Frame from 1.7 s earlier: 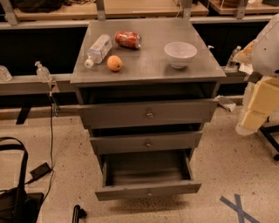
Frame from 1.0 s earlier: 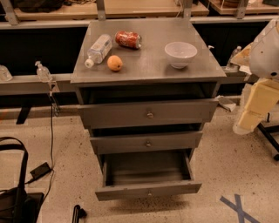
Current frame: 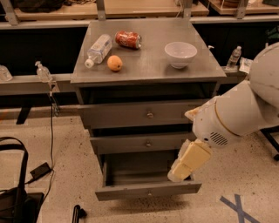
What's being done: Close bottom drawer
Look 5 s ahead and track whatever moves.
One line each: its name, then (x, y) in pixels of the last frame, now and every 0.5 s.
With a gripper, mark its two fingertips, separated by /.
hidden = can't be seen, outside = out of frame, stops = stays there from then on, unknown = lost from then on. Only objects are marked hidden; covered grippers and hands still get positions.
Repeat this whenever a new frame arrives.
robot gripper with yellow fingers: (185, 114)/(172, 179) (182, 125)/(168, 182) (179, 134)/(164, 186) (175, 143)/(159, 190) (170, 151)/(154, 193) (164, 157)/(149, 198) (158, 164)/(144, 203) (160, 166)/(147, 205) (169, 173)/(157, 212) (174, 178)/(164, 216) (171, 184)/(164, 213)

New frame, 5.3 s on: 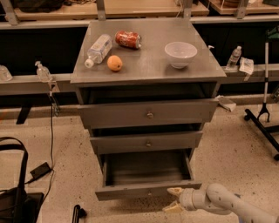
robot gripper with yellow fingers: (168, 190)/(163, 210) (166, 195)/(164, 202) (164, 200)/(164, 202) (162, 198)/(162, 200) (161, 194)/(161, 196) (160, 190)/(160, 192) (160, 189)/(160, 191) (160, 188)/(160, 189) (159, 186)/(159, 188) (160, 190)/(160, 191) (160, 191)/(160, 193)

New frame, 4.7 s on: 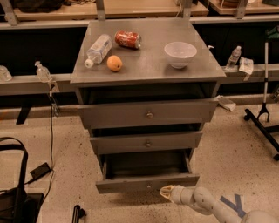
gray drawer with small knob: (147, 168) (147, 168) (147, 167) (147, 165) (146, 163) stops
robot gripper with yellow fingers: (160, 191)/(160, 193) (160, 191)/(160, 193) (158, 189)/(158, 190) (156, 184)/(156, 186) (157, 179)/(157, 181) (158, 178)/(158, 180) (160, 178)/(160, 180) (162, 181)/(162, 182) (163, 187)/(163, 189) (161, 186)/(161, 188) (158, 181)/(158, 182)

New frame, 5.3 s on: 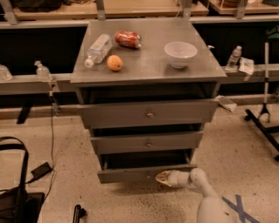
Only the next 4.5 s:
gray drawer with small knob: (146, 162) (146, 161) (146, 160) (146, 158) (146, 157) (146, 156) stops
robot gripper with yellow fingers: (156, 177)/(156, 179) (156, 176)/(156, 178) (156, 174)/(156, 176) (157, 172)/(157, 174) (157, 170)/(157, 172) (156, 168)/(156, 170) (156, 166)/(156, 168) (155, 165)/(155, 167) (157, 169)/(157, 170) (159, 172)/(159, 174)

